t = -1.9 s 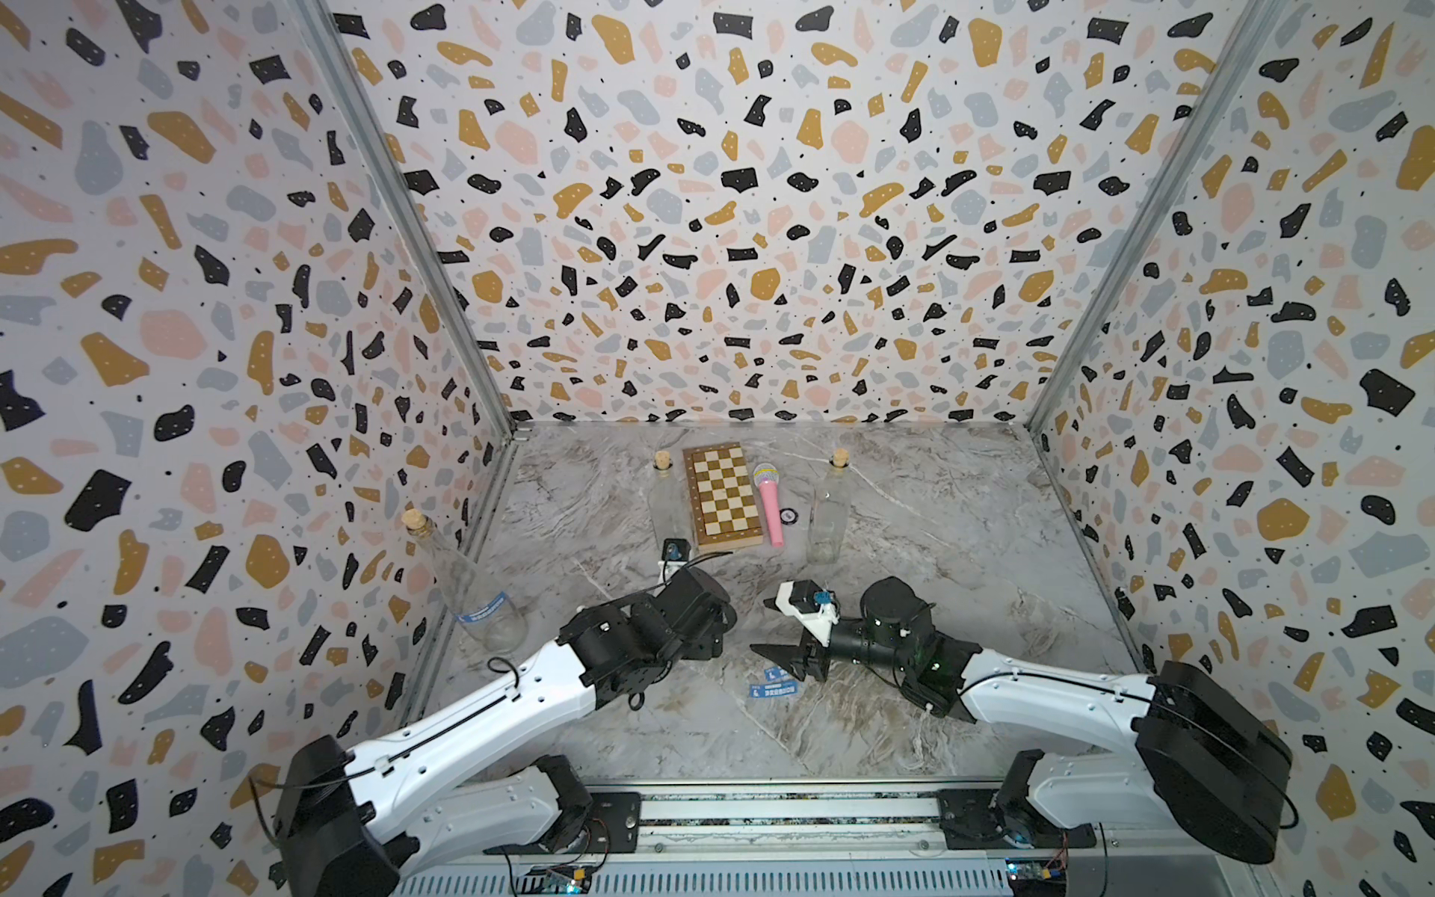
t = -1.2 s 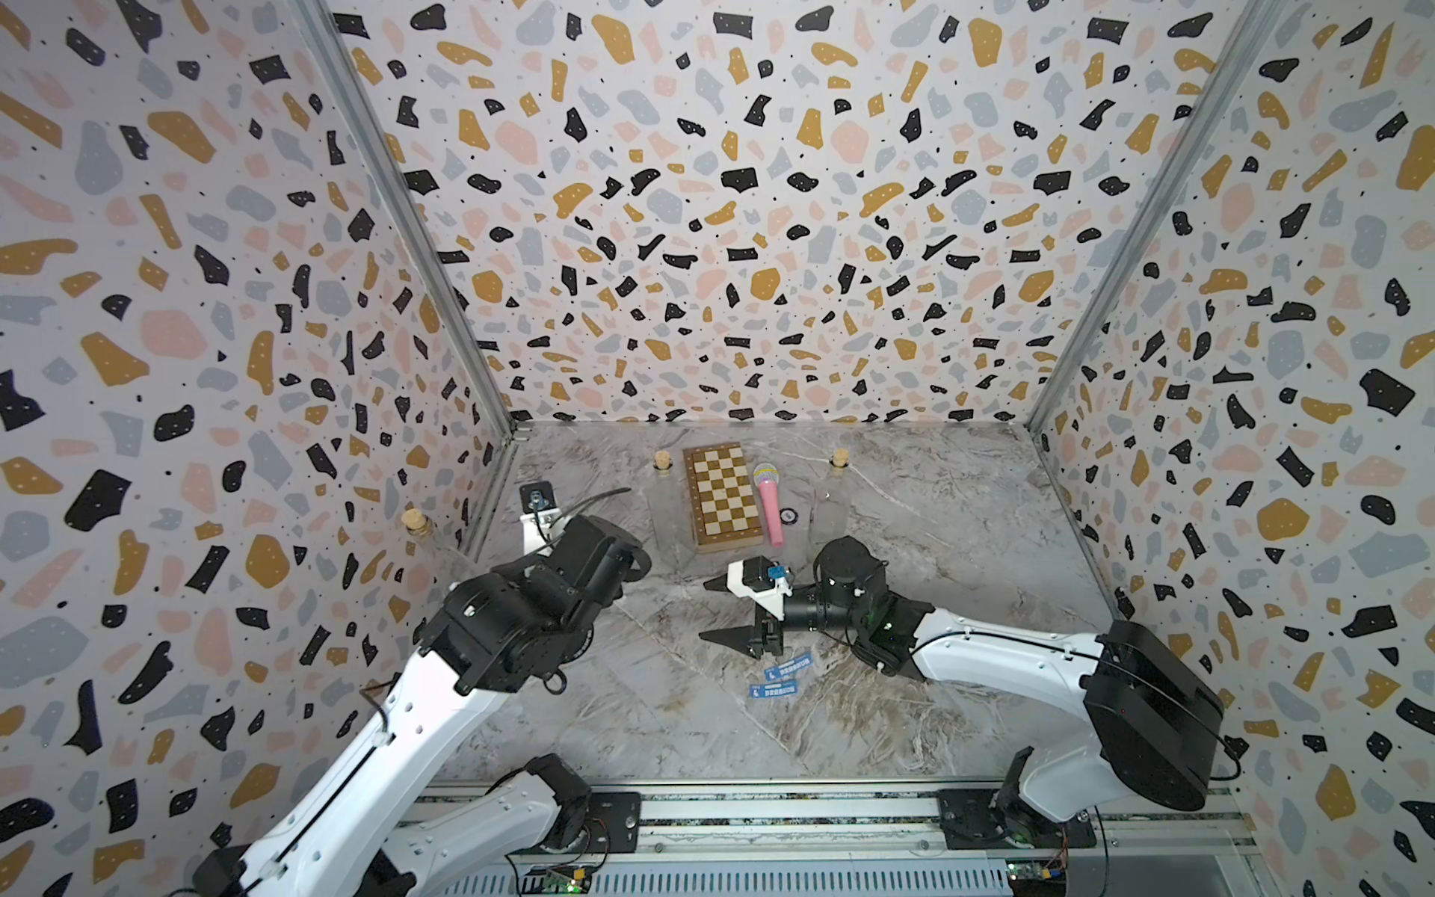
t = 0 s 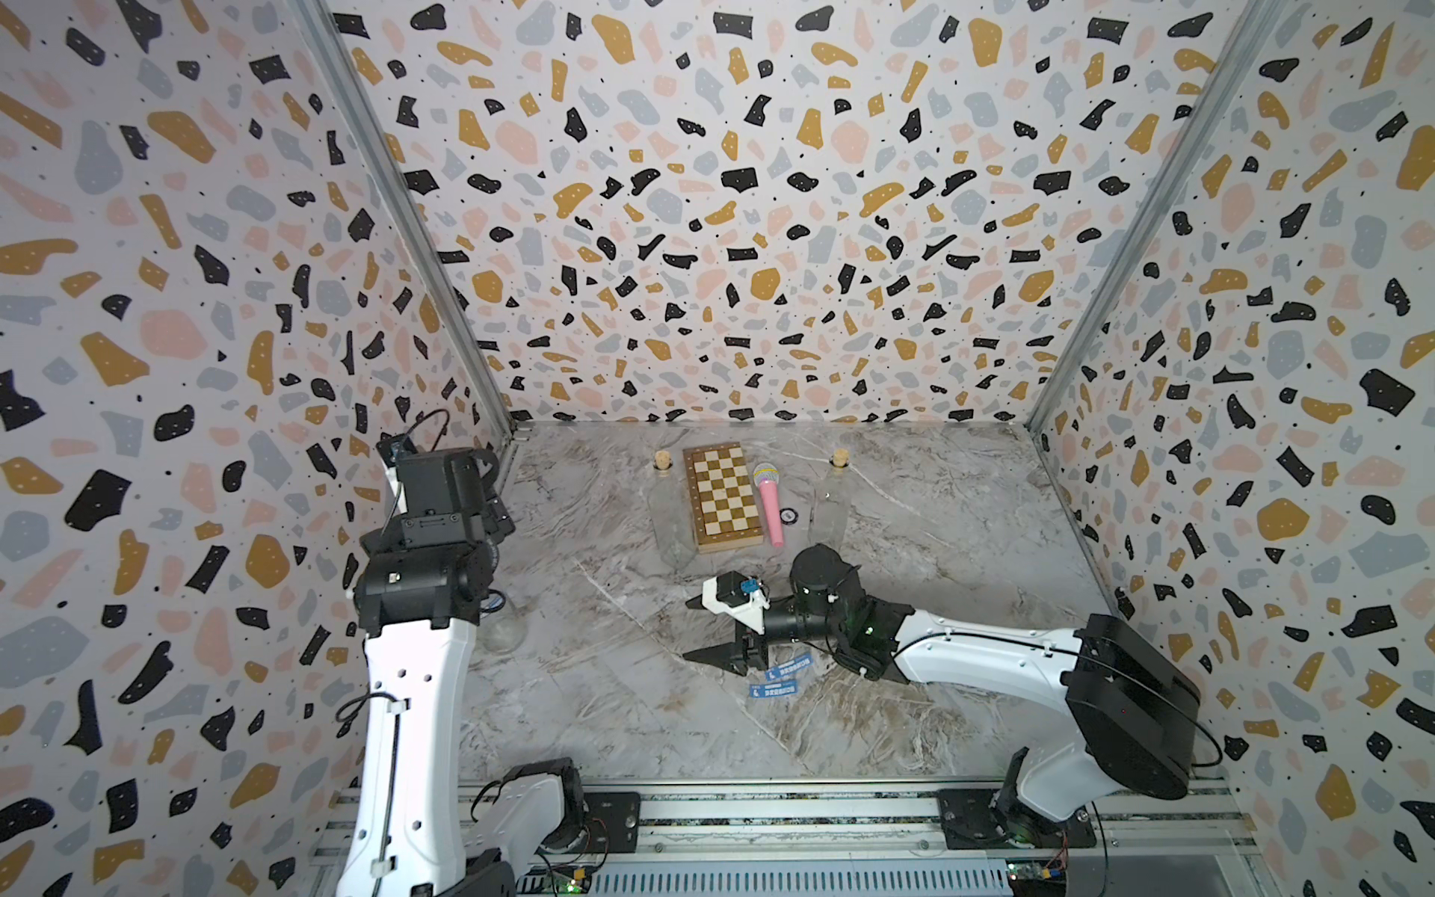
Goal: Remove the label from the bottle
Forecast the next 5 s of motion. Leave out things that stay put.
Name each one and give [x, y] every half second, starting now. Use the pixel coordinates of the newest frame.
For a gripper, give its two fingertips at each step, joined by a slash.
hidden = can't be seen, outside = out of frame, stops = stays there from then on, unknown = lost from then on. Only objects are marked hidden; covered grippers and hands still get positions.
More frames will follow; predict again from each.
clear glass bottle with cork: [469, 590] [469, 590] [469, 590] [469, 590] [469, 590] [472, 591] [512, 603] [576, 616] [642, 617] [705, 603] [728, 598]
blue label: [484, 608] [484, 608] [484, 608] [484, 608] [484, 608] [488, 610] [527, 624] [587, 640] [648, 643] [705, 626] [728, 622]
robot's left gripper: [396, 540]/[473, 506] [379, 534]/[454, 497] [382, 540]/[442, 507] [399, 535]/[436, 513] [406, 530]/[424, 519] [409, 532]/[427, 521] [452, 545]/[470, 534] [525, 547]/[545, 542] [627, 540]/[645, 542] [708, 525]/[725, 531] [754, 515]/[769, 524]
robot's right gripper: [683, 657]/[686, 608] [687, 671]/[688, 623] [687, 681]/[687, 633] [690, 685]/[690, 637] [693, 686]/[693, 638] [696, 678]/[698, 630] [708, 676]/[713, 628] [734, 690]/[738, 642] [761, 642]/[771, 602] [761, 635]/[772, 595] [763, 631]/[776, 591]

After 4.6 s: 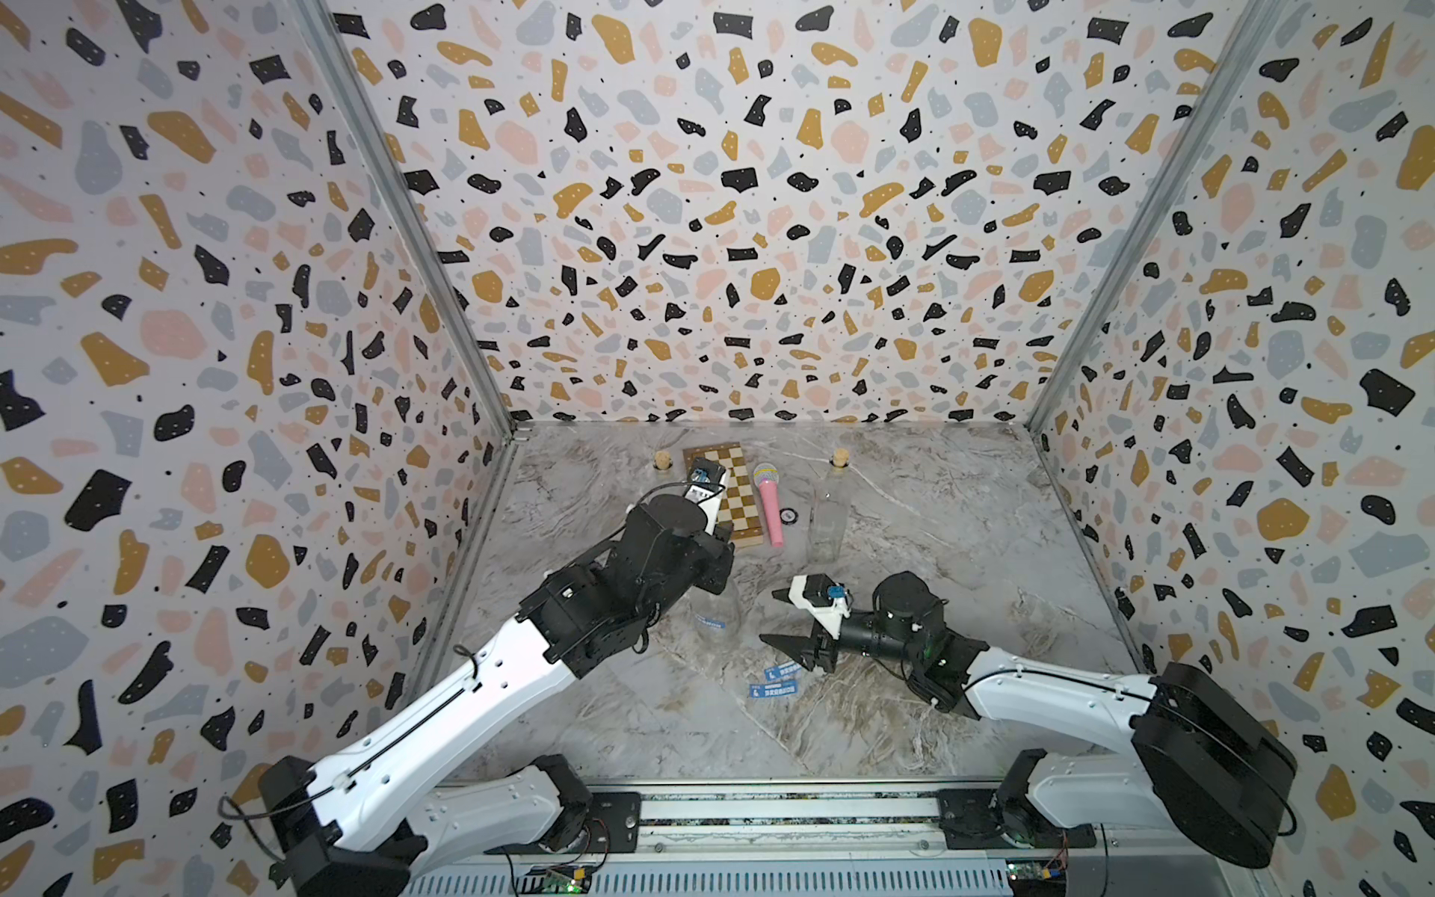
clear glass bottle with cork: [713, 601] [731, 598] [749, 595] [758, 592] [758, 592] [756, 592] [753, 592] [751, 592] [749, 592] [747, 592] hidden
blue label: [713, 623] [730, 621] [747, 619] [756, 617] [756, 617] [753, 617] [751, 617] [749, 617] hidden hidden hidden
robot's left gripper: [713, 520]/[730, 527] [757, 517]/[772, 527] [763, 515]/[785, 531] [747, 520]/[788, 546] [751, 544]/[782, 568] [746, 533]/[778, 558] [761, 533]/[777, 546] [741, 520]/[759, 529] [723, 522]/[743, 526] stops

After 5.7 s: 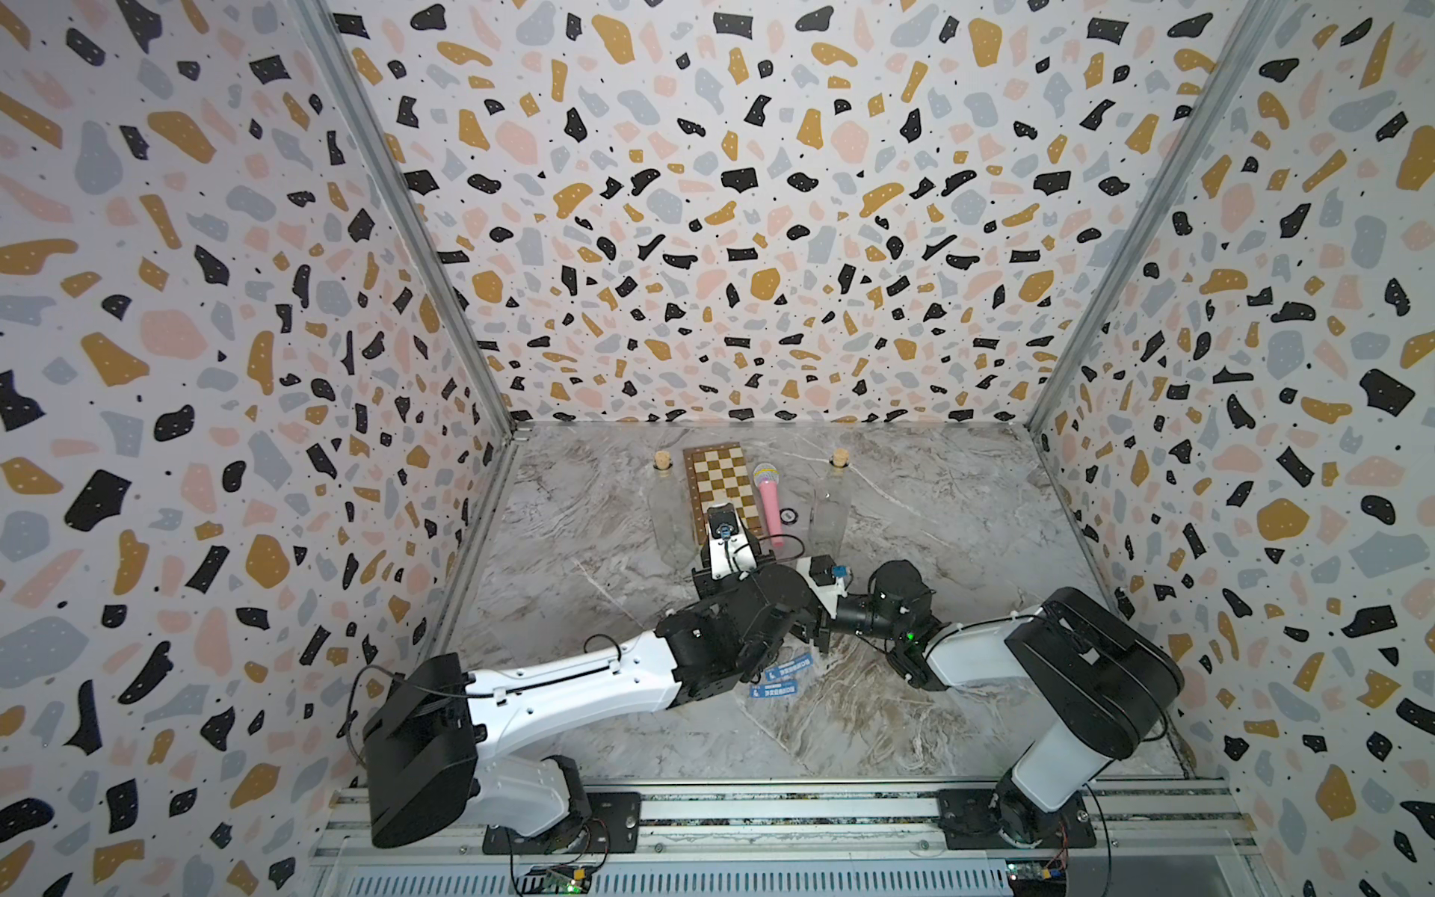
robot's right gripper: [761, 612]/[765, 593] [757, 611]/[761, 594] [757, 611]/[759, 595] [757, 608]/[759, 596] [757, 602]/[758, 597] [757, 599]/[757, 598] [757, 601]/[757, 601] [757, 606]/[757, 605] [759, 612]/[759, 612] [760, 633]/[760, 632] [764, 628]/[764, 627]

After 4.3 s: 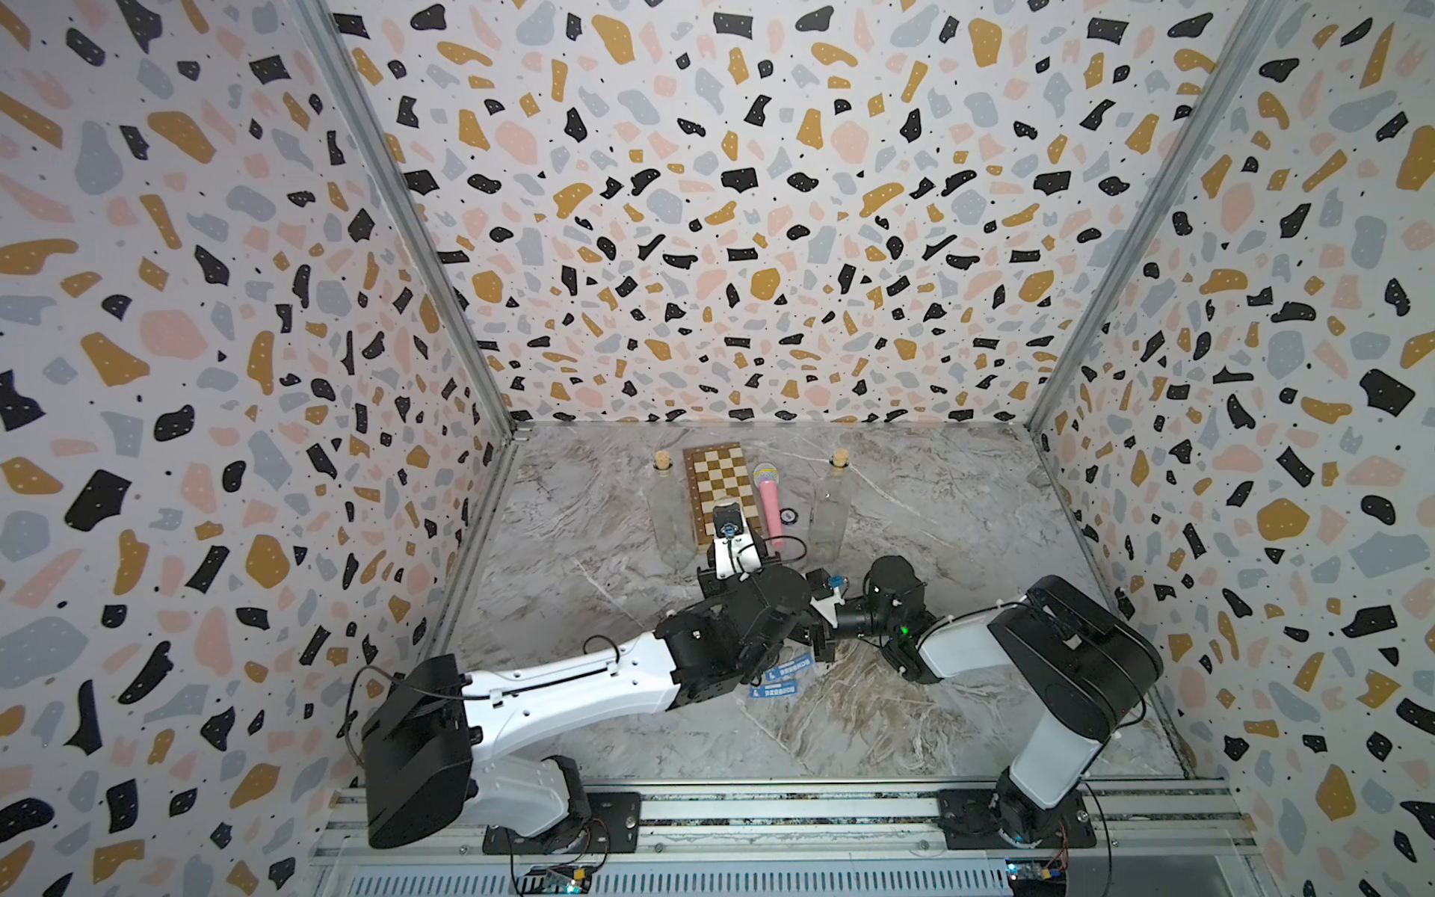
robot's left gripper: [725, 526]/[745, 522] [725, 526]/[745, 522] [723, 527]/[743, 523] [714, 537]/[735, 533] [710, 547]/[729, 540] [711, 553]/[731, 546] [700, 560]/[748, 543] [697, 575]/[768, 575] [703, 541]/[763, 576] [725, 534]/[771, 575] [746, 536]/[774, 564]
robot's right gripper: [760, 627]/[760, 626] [761, 632]/[761, 631] [784, 638]/[787, 620] stops

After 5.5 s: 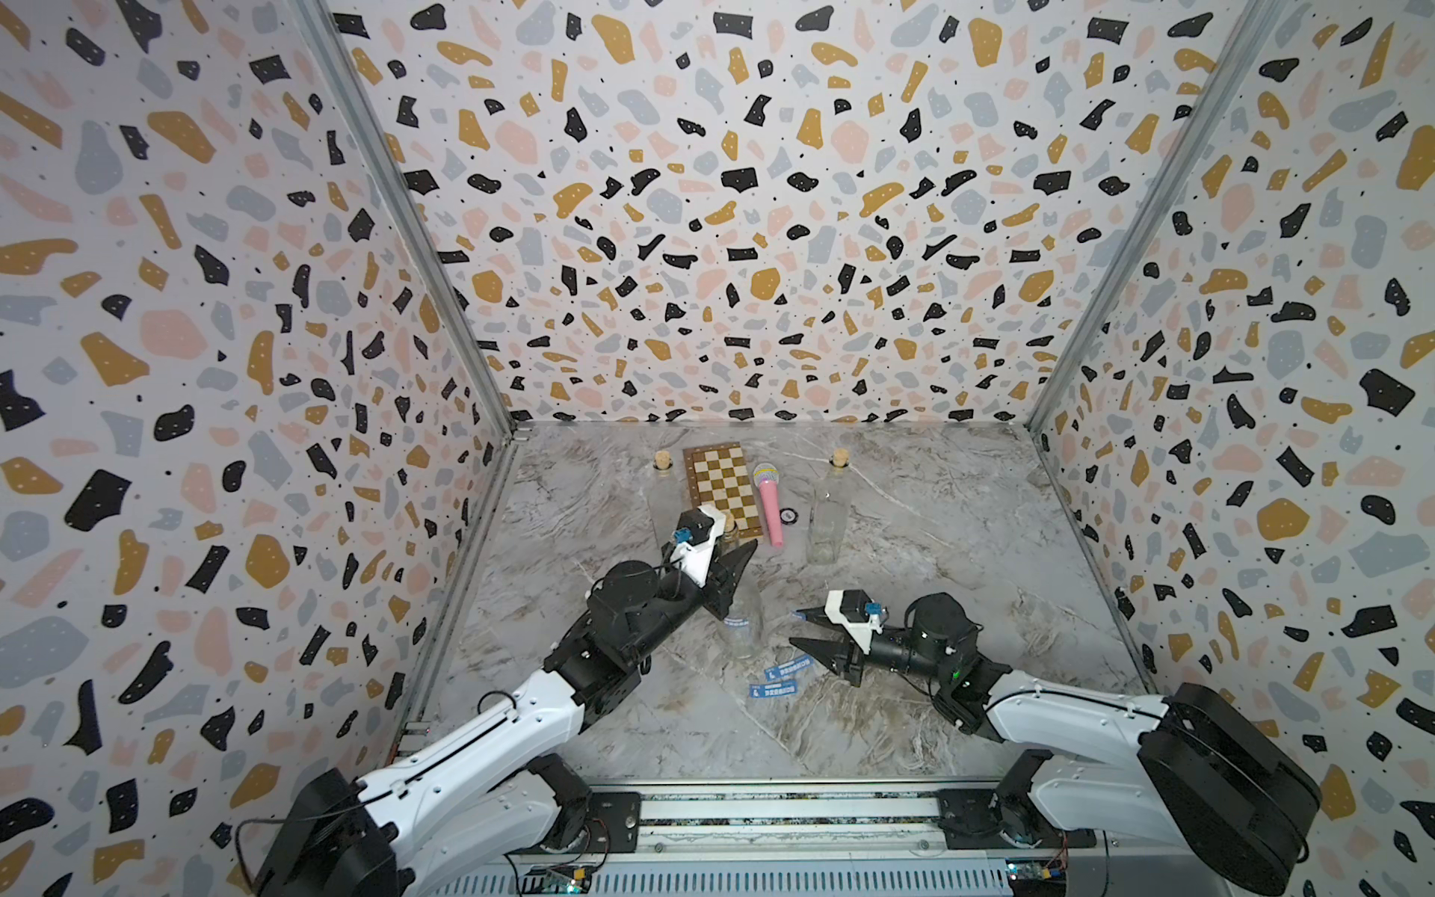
robot's left gripper: [737, 530]/[753, 541] [722, 532]/[741, 538] [709, 528]/[729, 531] stops
robot's right gripper: [790, 640]/[796, 616] [771, 642]/[775, 618] [757, 629]/[762, 606] [746, 618]/[752, 595] [743, 624]/[748, 603] [740, 630]/[744, 609] [739, 627]/[743, 607] [739, 618]/[743, 606] stops

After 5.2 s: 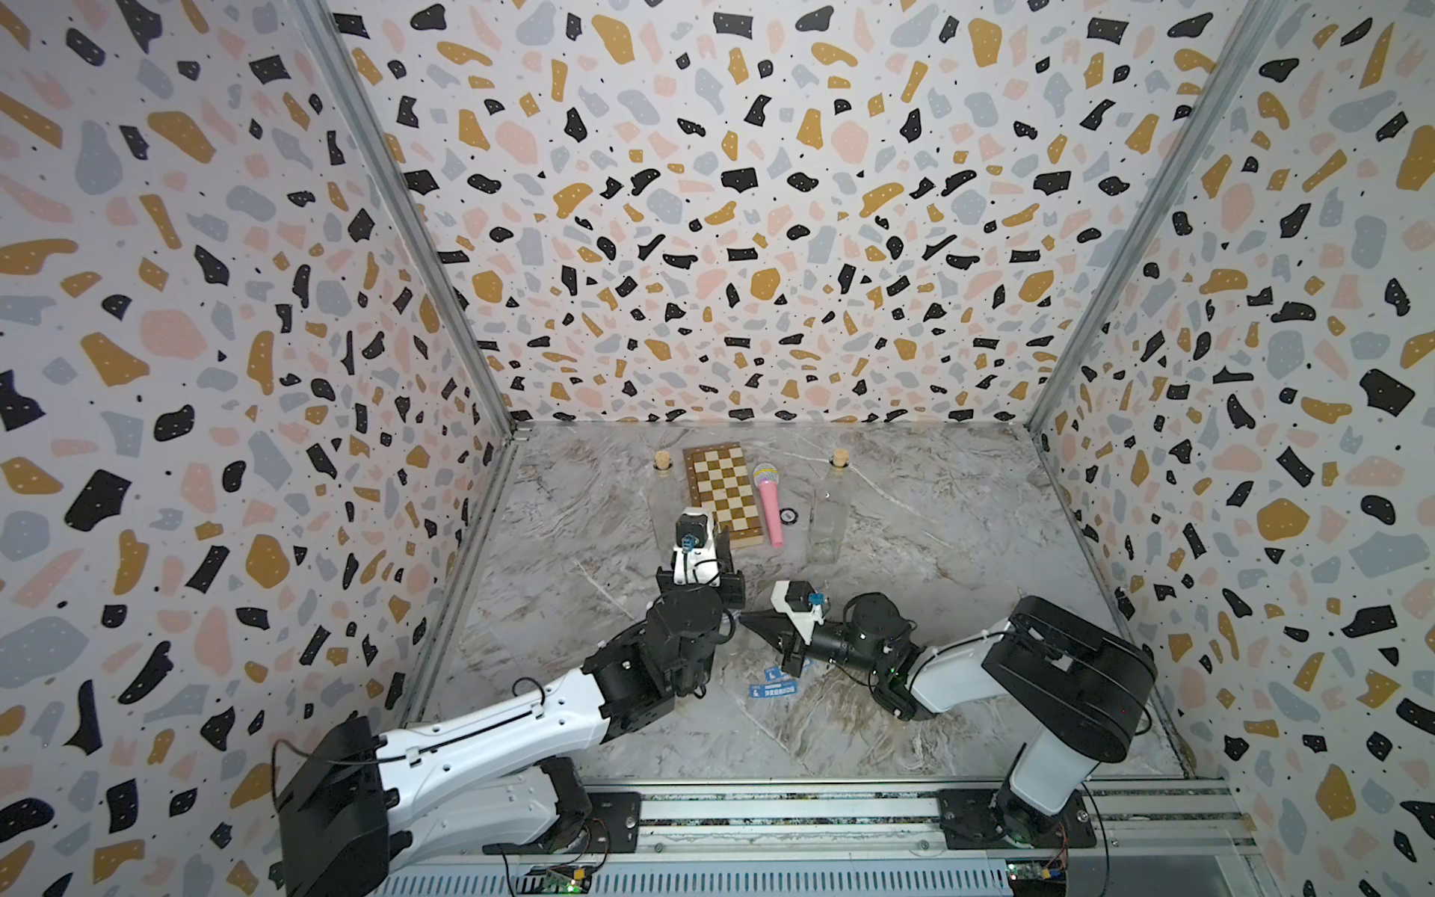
robot's right gripper: [739, 619]/[740, 619] [739, 631]/[739, 630] [737, 635]/[737, 634] [737, 636]/[737, 636] [737, 638]/[737, 637] [735, 641]/[735, 640] stops

